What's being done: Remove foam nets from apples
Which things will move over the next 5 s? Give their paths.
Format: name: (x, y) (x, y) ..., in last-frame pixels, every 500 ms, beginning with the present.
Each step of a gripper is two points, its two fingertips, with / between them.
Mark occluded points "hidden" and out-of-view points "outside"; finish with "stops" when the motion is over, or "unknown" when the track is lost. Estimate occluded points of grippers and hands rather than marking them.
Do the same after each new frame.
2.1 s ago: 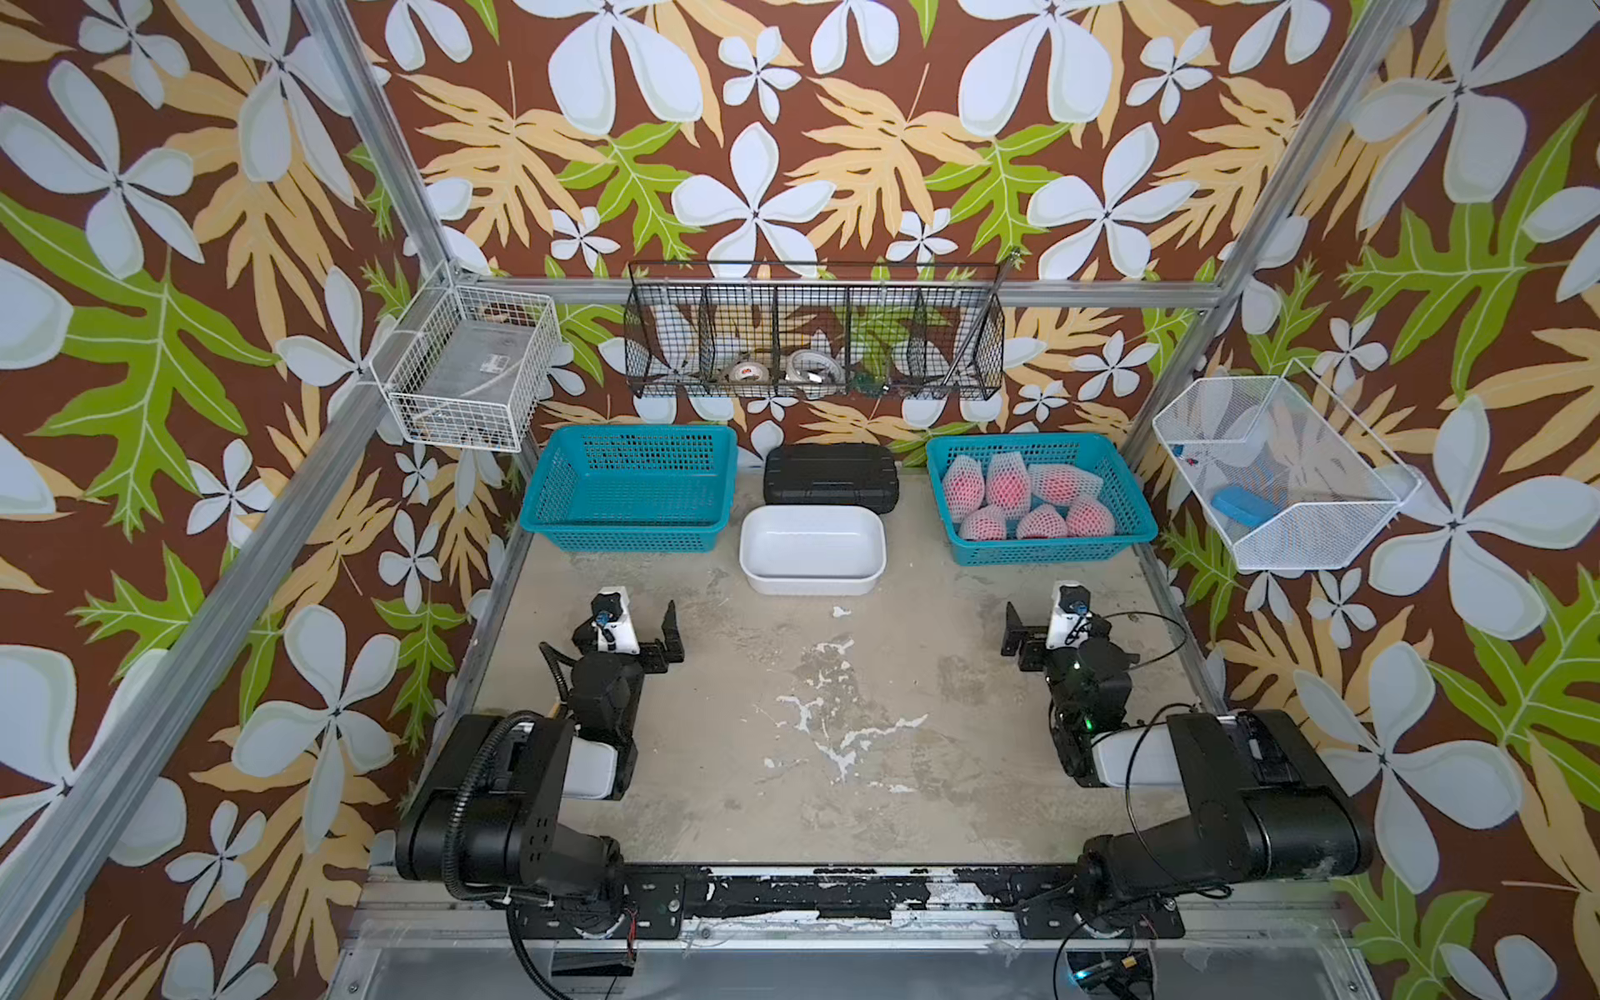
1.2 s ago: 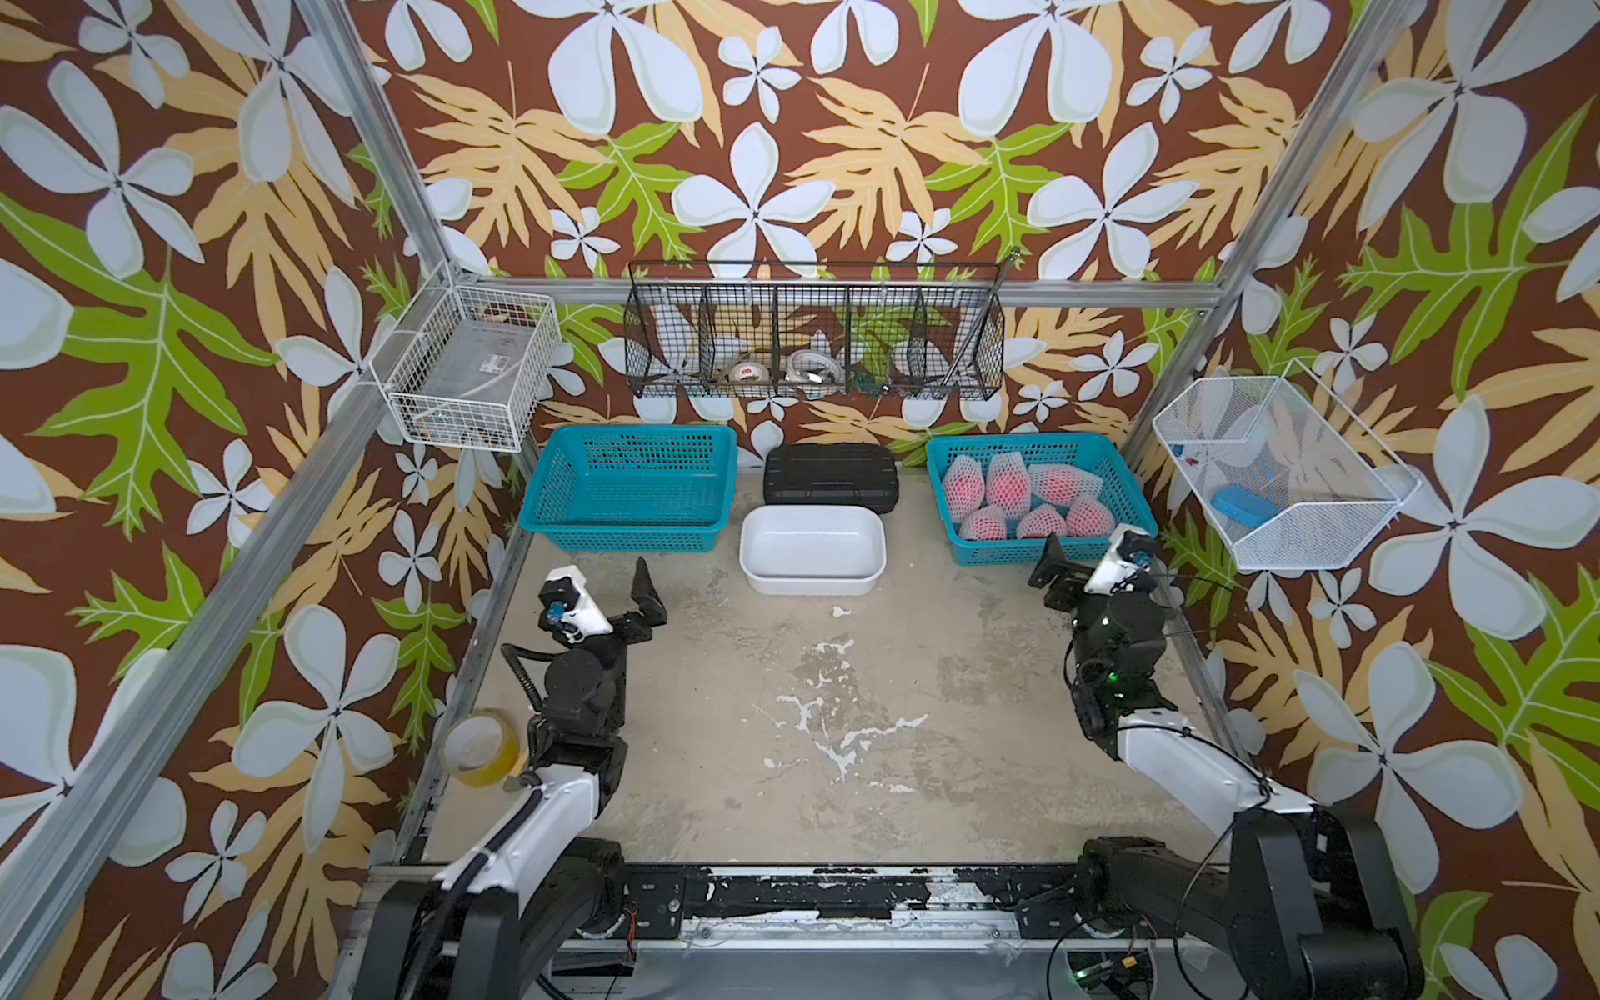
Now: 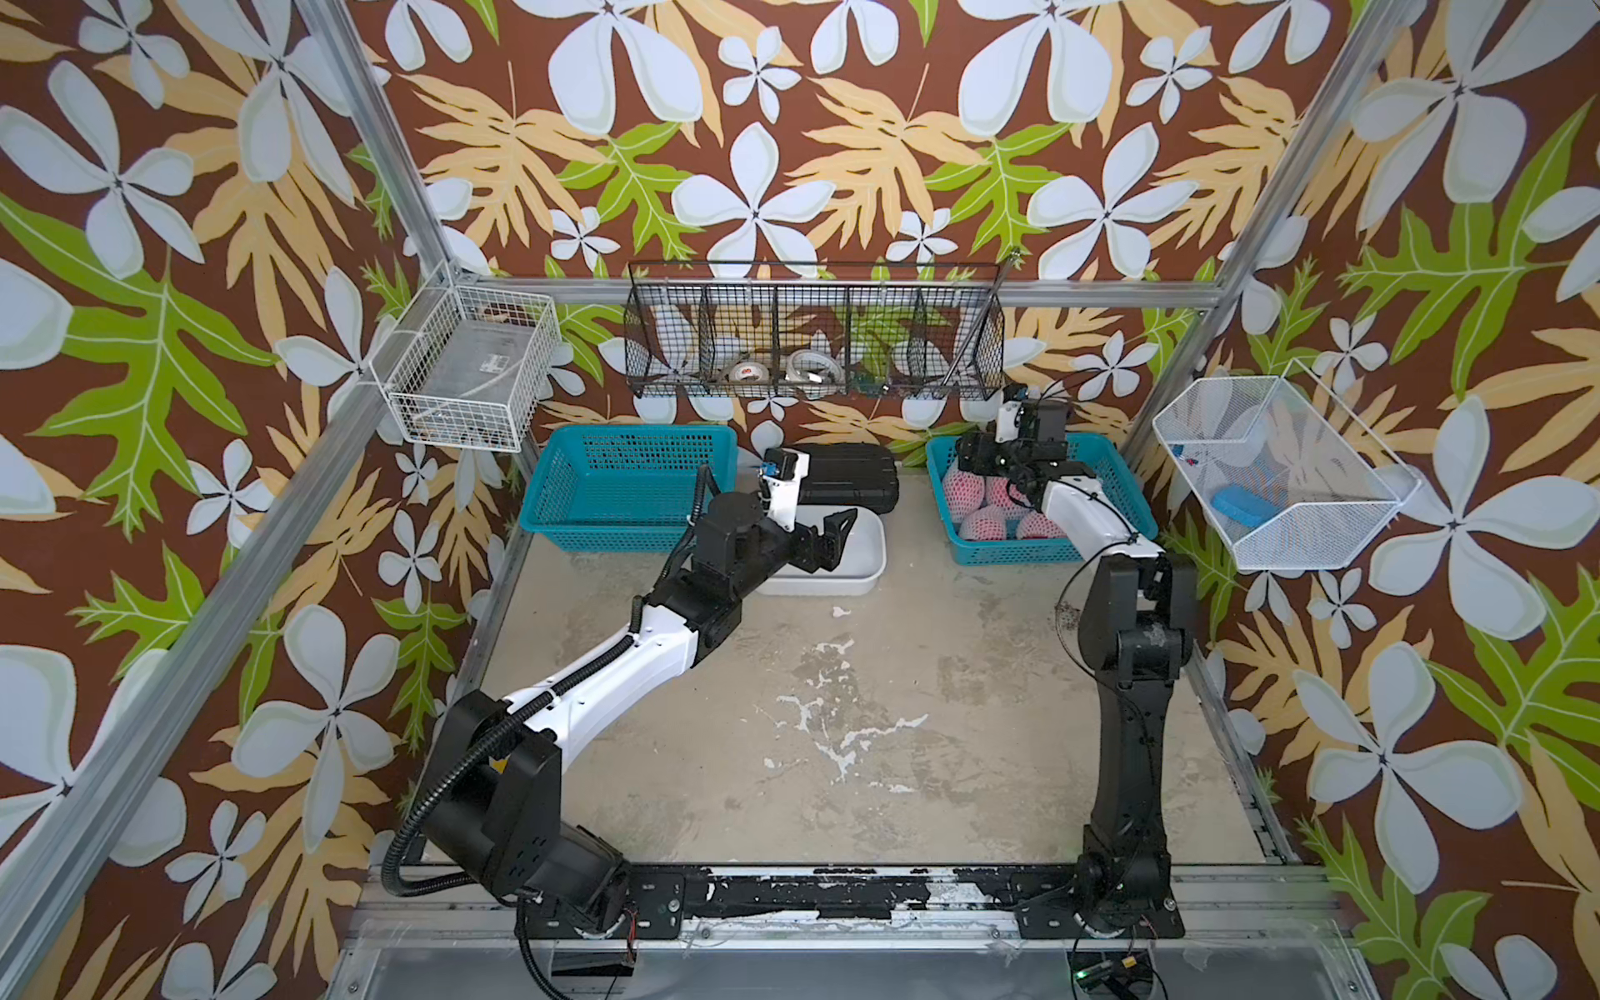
red apple: (965, 492) (965, 492) (965, 492) (970, 485) (983, 462) (932, 558) (867, 647) (837, 668) (834, 676) stops
white foam net: (965, 487) (965, 489) (965, 490) (970, 483) (983, 460) (932, 561) (867, 651) (837, 670) stops
robot's left gripper: (805, 494)/(857, 514) (846, 512)/(894, 539) (844, 518)/(892, 545) (838, 513)/(888, 540) (827, 502)/(879, 531) (768, 573)/(820, 597) (734, 627)/(787, 642) (709, 630)/(766, 638) (698, 628)/(756, 633) stops
robot's right gripper: (955, 444)/(996, 447) (940, 466)/(983, 471) (936, 477)/(973, 482) (948, 450)/(979, 455) (964, 432)/(996, 438) (890, 539)/(922, 533) (845, 694)/(871, 665) (806, 686)/(834, 655) (793, 690)/(832, 648) (794, 647)/(833, 611) (811, 668)/(840, 638)

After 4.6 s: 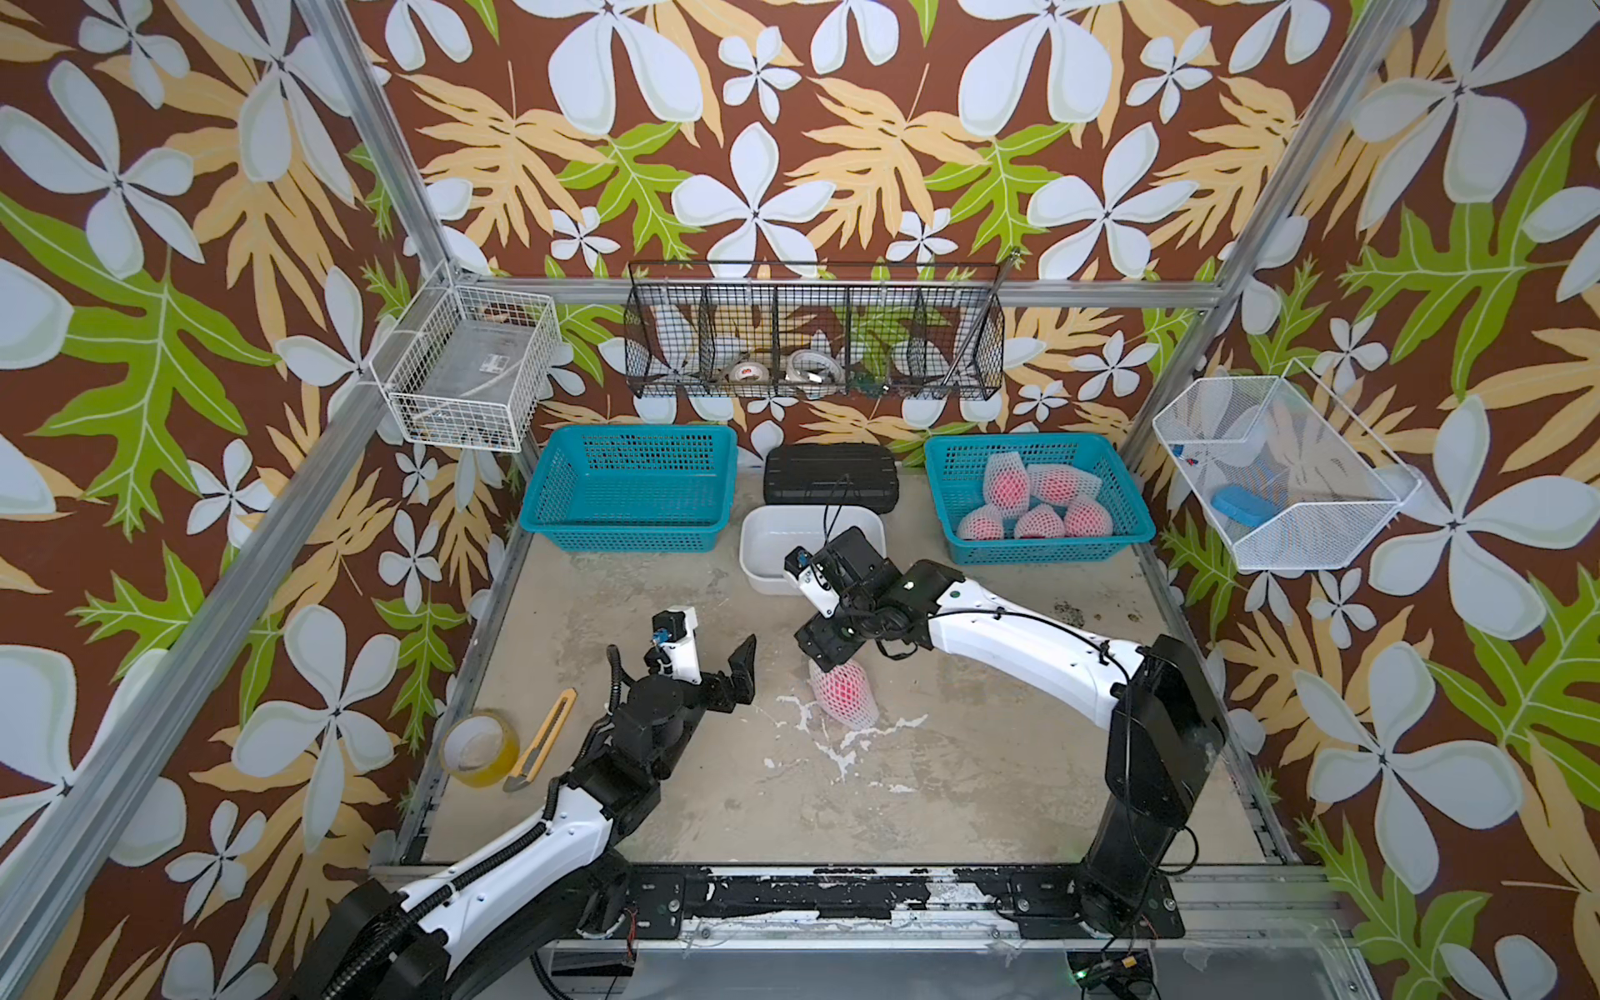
red apple: (843, 687) (838, 680) (833, 672) (829, 661) (829, 652) (824, 641) (814, 641) (809, 643) (812, 624) (823, 640) (811, 630)
white foam net: (843, 690) (838, 680) (833, 671) (829, 659) (829, 649) (824, 636) (814, 635) (809, 637) (811, 619) (820, 636) (810, 626)
robot's right gripper: (803, 649)/(840, 614) (811, 672)/(837, 644) (816, 660)/(823, 652) (822, 633)/(824, 631) (812, 627)/(813, 625) (820, 606)/(822, 605) (820, 603)/(822, 602) (805, 621)/(806, 621) (816, 642)/(818, 641) (814, 589)/(816, 588) (800, 620)/(802, 619)

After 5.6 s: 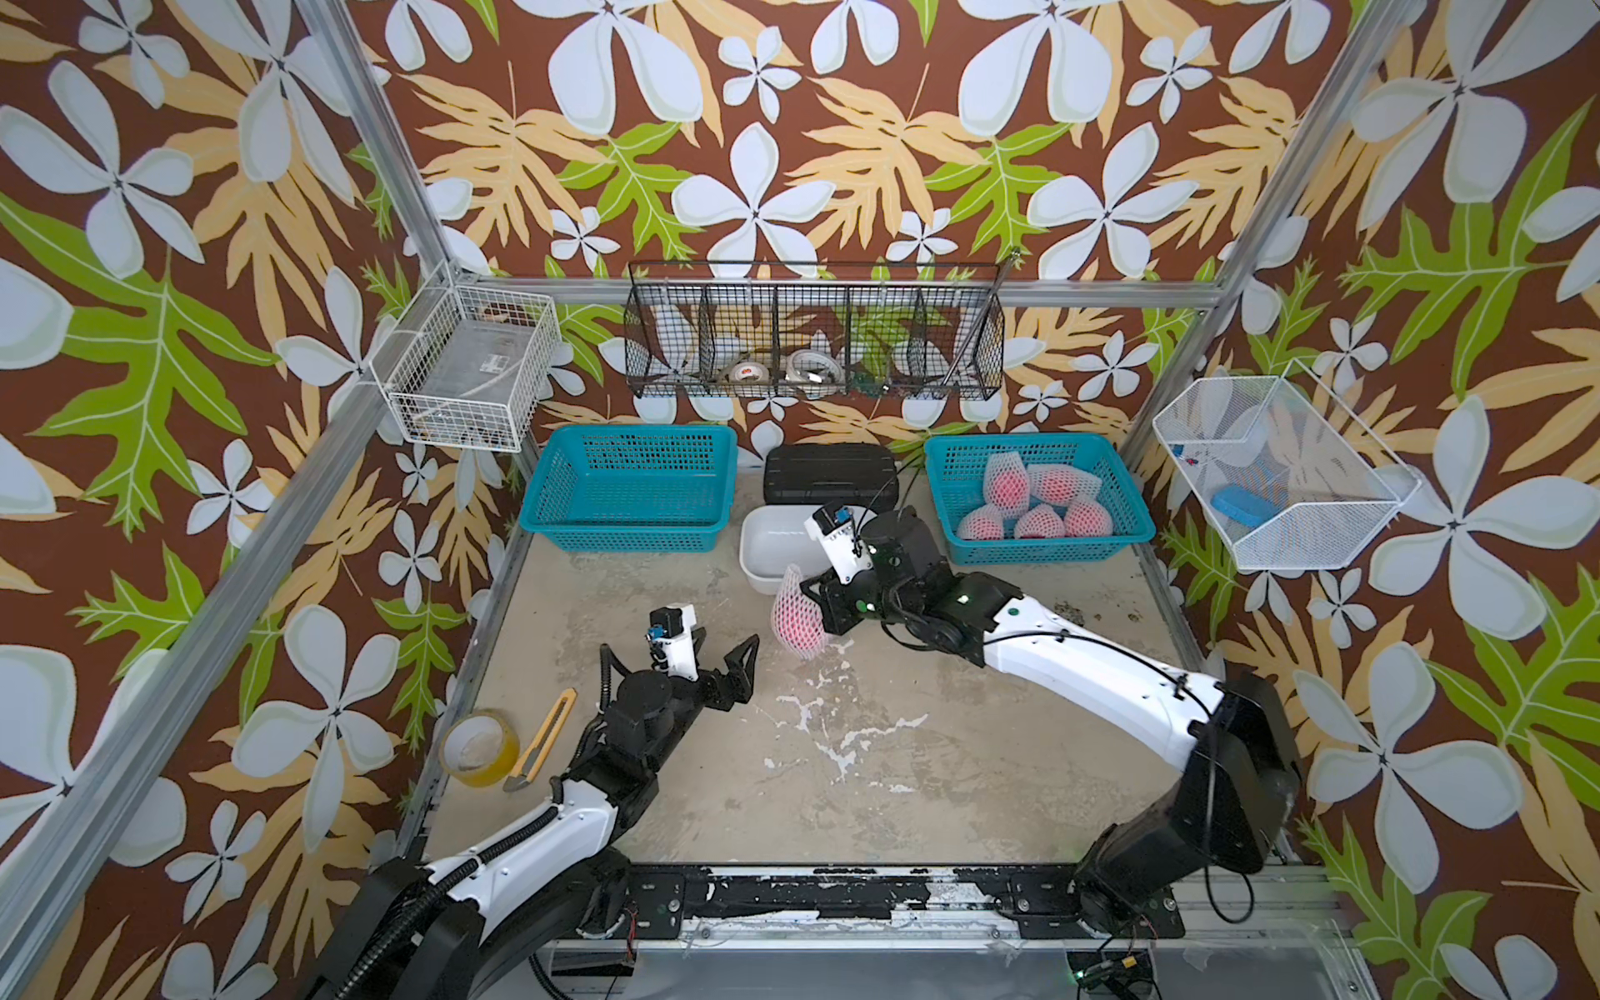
red apple: (797, 618) (799, 623) (800, 627) (794, 654) (787, 680) (793, 684) (806, 674) (820, 664) (836, 651) (849, 644) (855, 642)
white foam net: (797, 615) (799, 619) (800, 623) (793, 647) (785, 672) (791, 678) (805, 670) (820, 662) (837, 647) (849, 636) (852, 632)
robot's right gripper: (803, 587)/(805, 586) (793, 599)/(794, 598) (797, 605)/(799, 604) (793, 615)/(795, 614) (777, 631)/(779, 630) (789, 656)/(790, 655) (793, 633)/(794, 633) (824, 626)/(825, 626) (848, 604)/(850, 604) (847, 595)/(887, 587) (881, 612)/(918, 600)

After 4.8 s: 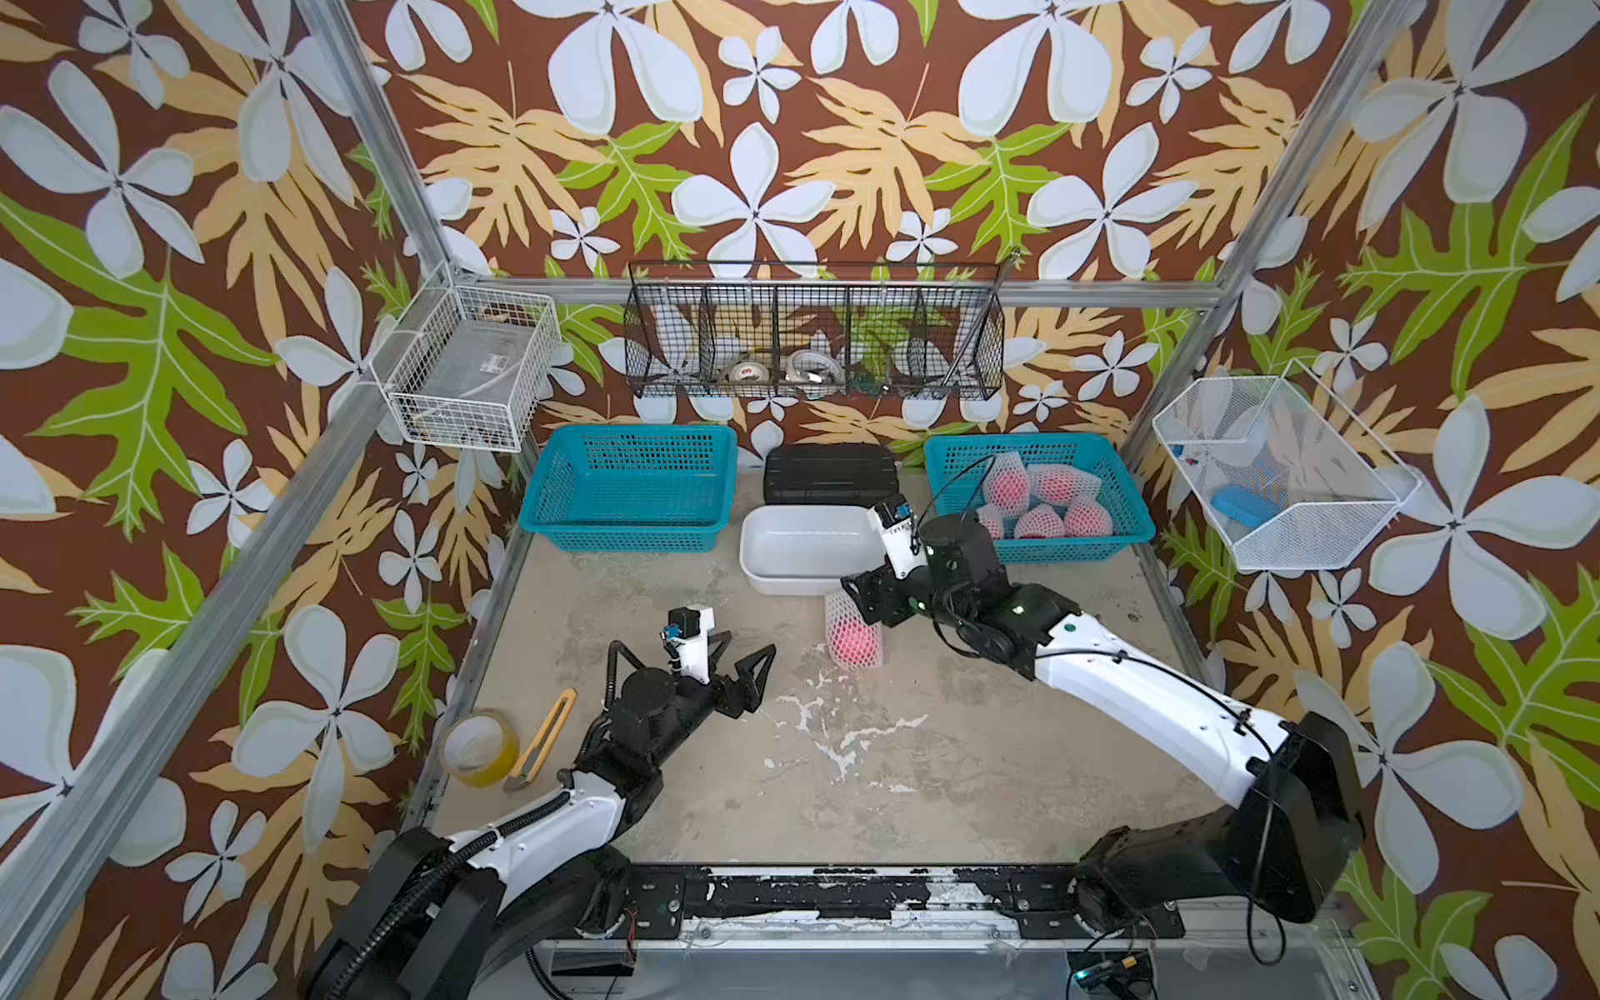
red apple: (855, 642) (855, 642) (853, 640) (850, 629) (848, 615) (843, 610) (849, 620) (861, 694) (841, 678) stops
white foam net: (852, 632) (852, 632) (852, 630) (849, 622) (845, 612) (843, 605) (848, 617) (859, 690) (841, 675) stops
robot's right gripper: (845, 583)/(887, 561) (884, 665)/(914, 654) (857, 671)/(883, 659) (854, 655)/(879, 645) (858, 638)/(873, 633) (861, 624)/(863, 623) (858, 608)/(860, 607) (861, 665)/(862, 664) (850, 682)/(851, 682) (829, 639)/(847, 629) (882, 700)/(905, 686)

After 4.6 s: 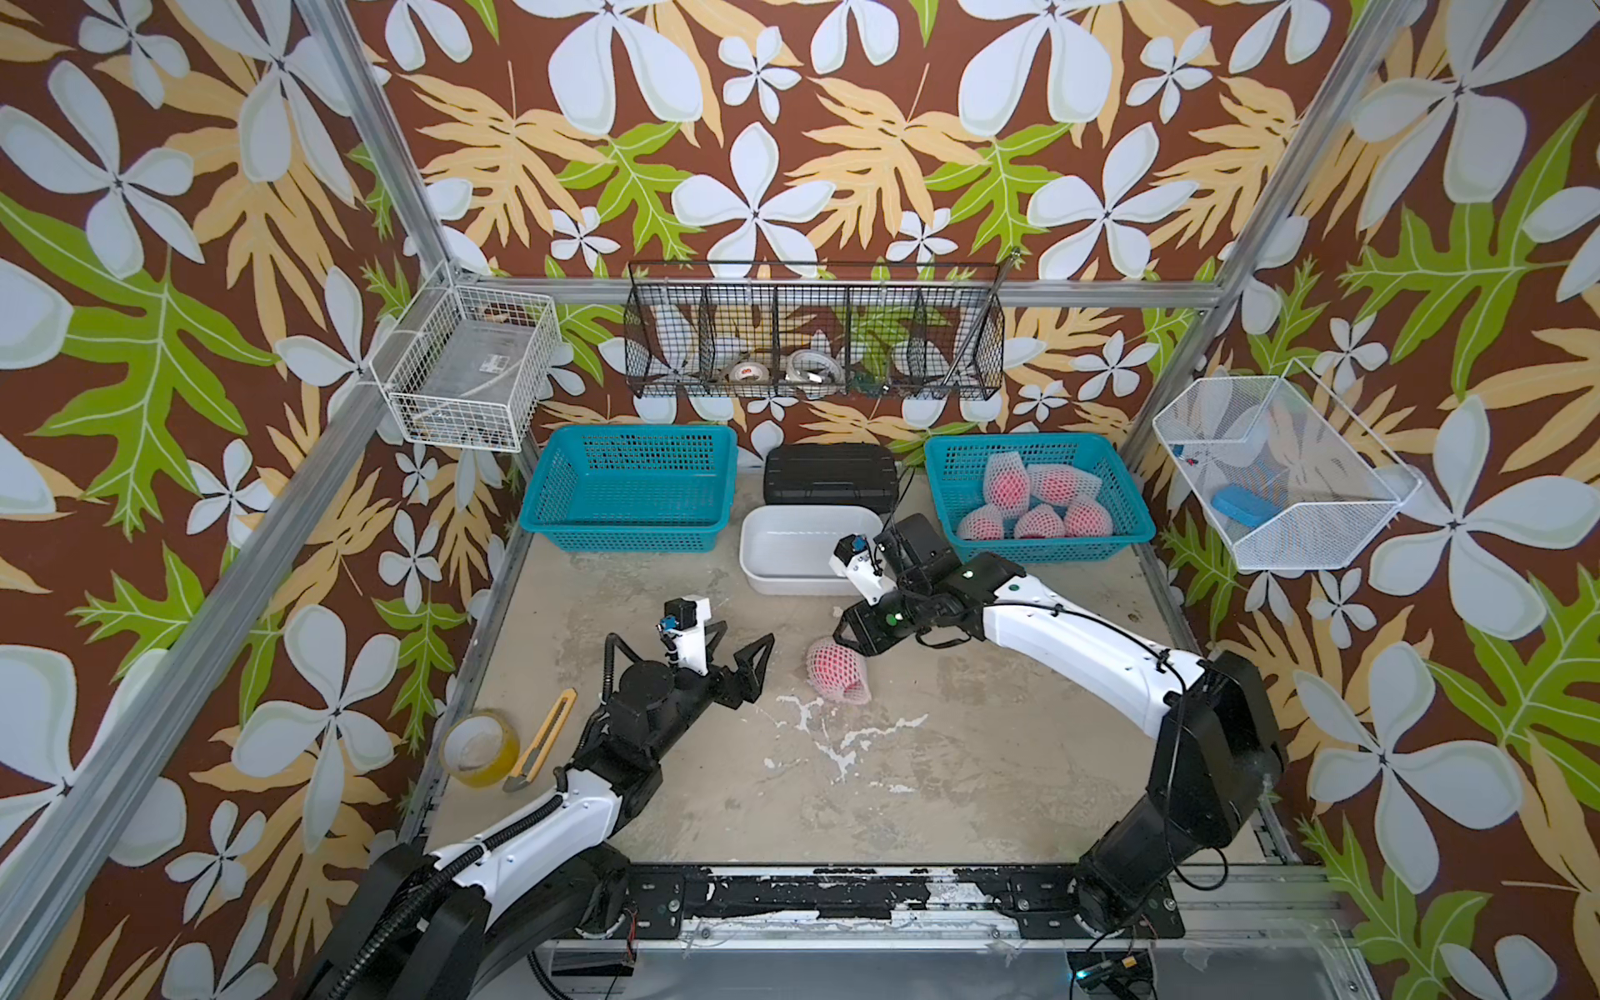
red apple: (832, 667) (841, 680) (848, 690) (847, 689) (841, 687) (825, 674) (808, 652) (810, 694) (826, 670) (810, 668) (806, 649)
white foam net: (837, 670) (843, 682) (848, 692) (847, 691) (841, 687) (826, 672) (811, 652) (813, 693) (826, 668) (815, 668) (811, 650)
robot's left gripper: (726, 625)/(771, 637) (726, 624)/(772, 637) (730, 622)/(775, 635) (730, 621)/(775, 634) (730, 620)/(775, 633) (755, 644)/(797, 667) (733, 637)/(780, 658) stops
robot's right gripper: (836, 641)/(855, 630) (889, 731)/(912, 715) (889, 753)/(915, 733) (872, 738)/(898, 719) (858, 716)/(875, 702) (845, 669)/(847, 667) (839, 627)/(841, 626) (839, 710)/(840, 708) (835, 670)/(837, 668) (833, 660)/(834, 659) (833, 643)/(835, 642)

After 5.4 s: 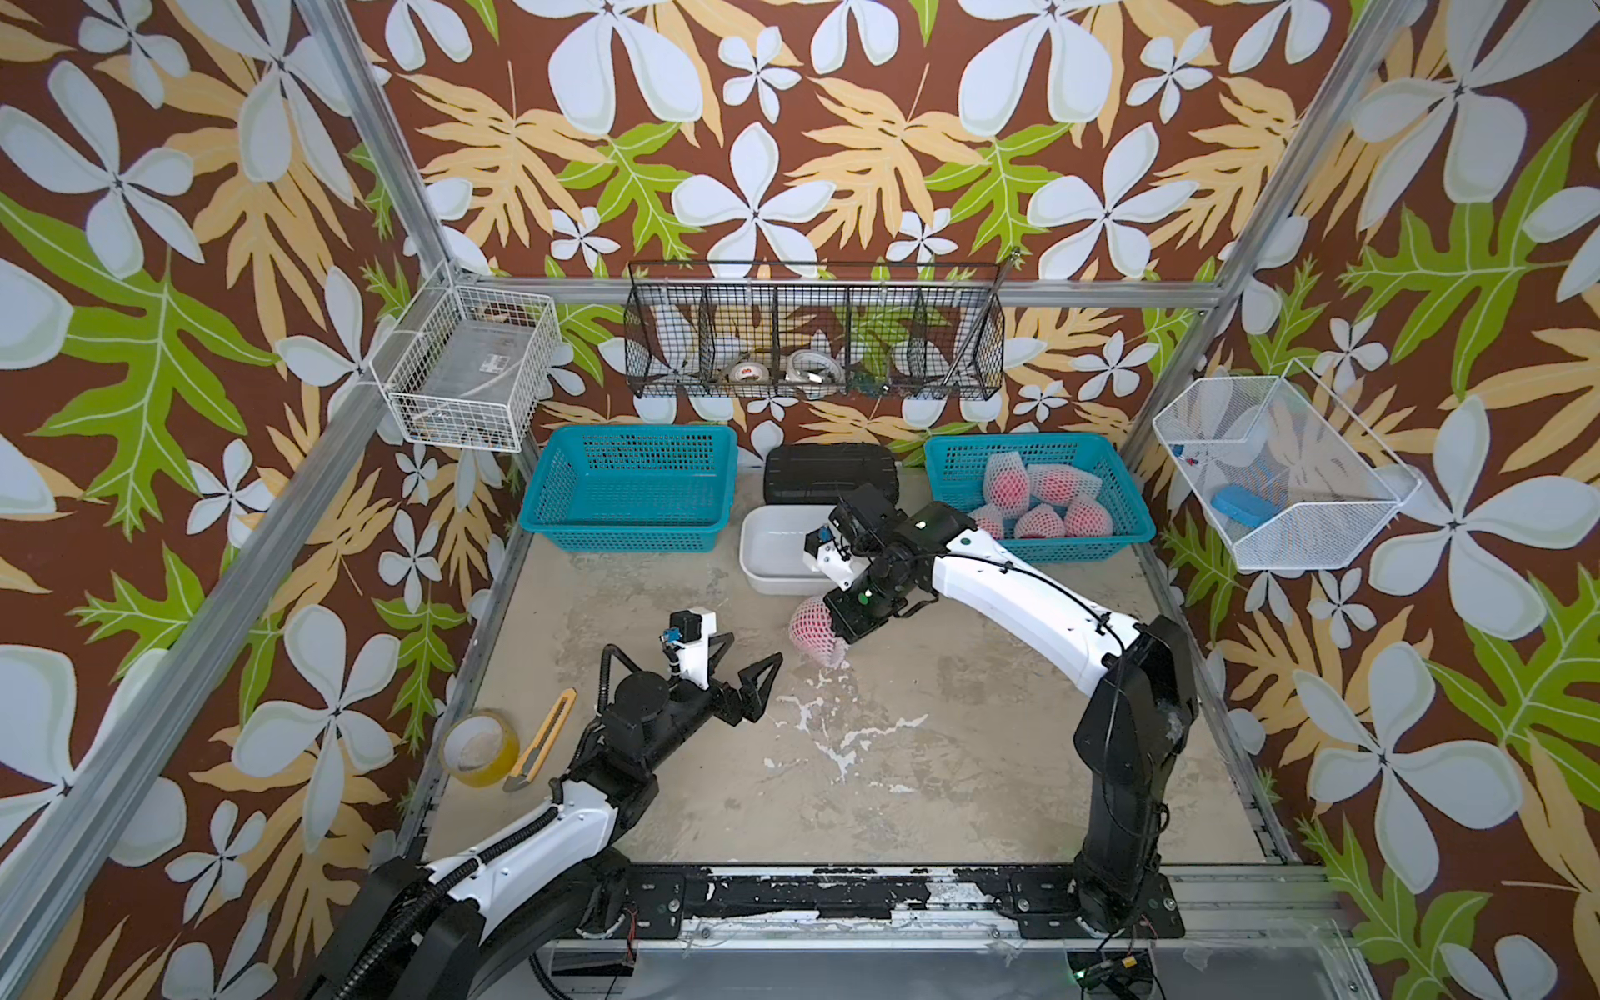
red apple: (815, 630) (810, 657) (789, 595) (796, 584) (795, 655) (870, 618) (937, 625) (971, 667) (956, 707) (948, 749) (937, 762)
white foam net: (817, 632) (812, 655) (795, 596) (793, 571) (815, 592) (805, 530) (803, 537) (798, 550) stops
robot's left gripper: (733, 637)/(780, 657) (732, 636)/(778, 655) (725, 632)/(772, 651) (720, 634)/(768, 652) (720, 629)/(768, 646) (725, 622)/(774, 638) (731, 614)/(778, 632) (750, 594)/(796, 614) (772, 599)/(814, 618) stops
robot's right gripper: (833, 635)/(835, 634) (824, 646)/(825, 645) (814, 649)/(816, 648) (800, 596)/(802, 595) (827, 609)/(829, 608) (823, 547)/(825, 546) (815, 551)/(830, 547) (890, 572)/(947, 561) (956, 668)/(1015, 673) (913, 723)/(966, 726) (909, 756)/(967, 754)

